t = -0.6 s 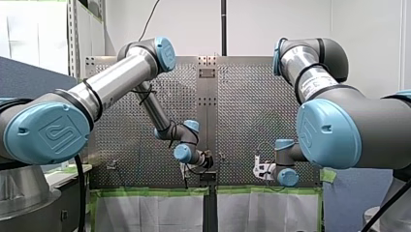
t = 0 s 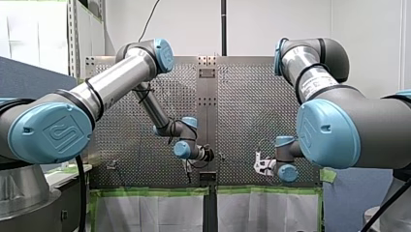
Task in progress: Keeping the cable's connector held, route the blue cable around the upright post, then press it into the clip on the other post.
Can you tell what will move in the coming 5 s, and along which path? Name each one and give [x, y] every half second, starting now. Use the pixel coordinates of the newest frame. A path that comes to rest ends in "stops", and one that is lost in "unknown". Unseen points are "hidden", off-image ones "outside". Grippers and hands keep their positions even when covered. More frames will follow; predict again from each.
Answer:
thin blue cable: [187, 169] [187, 167] [187, 166] [187, 165] [188, 164] [190, 162] [191, 161] [195, 161] [195, 163] [195, 163] [195, 159]

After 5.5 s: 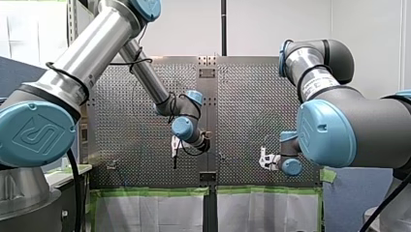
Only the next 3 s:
thin blue cable: [195, 147] [193, 140] [190, 137] [187, 134] stops
robot's left gripper: [208, 146] [199, 137] [193, 133] [184, 131] [182, 128] stops

